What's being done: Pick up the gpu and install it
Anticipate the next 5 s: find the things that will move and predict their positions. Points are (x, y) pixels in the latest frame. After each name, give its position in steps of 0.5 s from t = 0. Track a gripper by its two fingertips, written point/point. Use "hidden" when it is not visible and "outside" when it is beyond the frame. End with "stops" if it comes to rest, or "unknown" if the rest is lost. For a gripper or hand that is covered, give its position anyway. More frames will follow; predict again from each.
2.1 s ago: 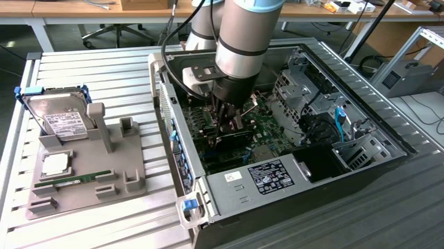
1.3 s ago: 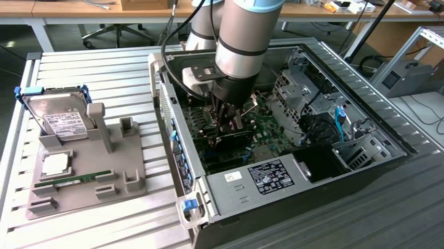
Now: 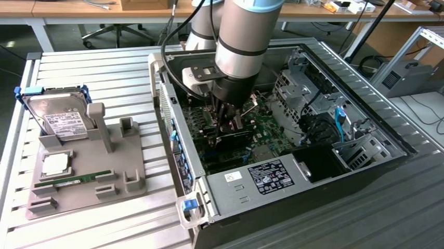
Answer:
gripper: (220, 132)/(221, 132) (220, 132)/(220, 132) (219, 132)/(219, 132) (220, 131)/(220, 131) (220, 127)/(221, 127) (221, 124)/(221, 124) (221, 122)/(222, 122) (222, 122)/(222, 122) (225, 122)/(225, 122) stops

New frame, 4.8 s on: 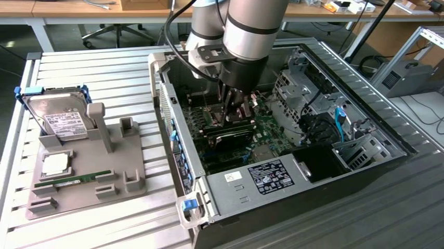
gripper: (226, 121)/(226, 121) (226, 121)/(226, 121) (226, 121)/(226, 121) (221, 126)/(221, 126) (218, 131)/(218, 131) stops

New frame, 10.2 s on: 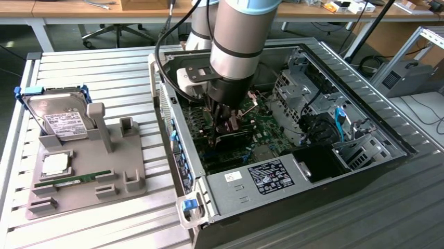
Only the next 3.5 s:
gripper: (217, 130)/(217, 131) (217, 129)/(217, 129) (218, 126)/(218, 126) (219, 123)/(219, 123) (220, 119)/(220, 119) (221, 117)/(221, 118) (224, 117)/(224, 117) (229, 116)/(229, 116)

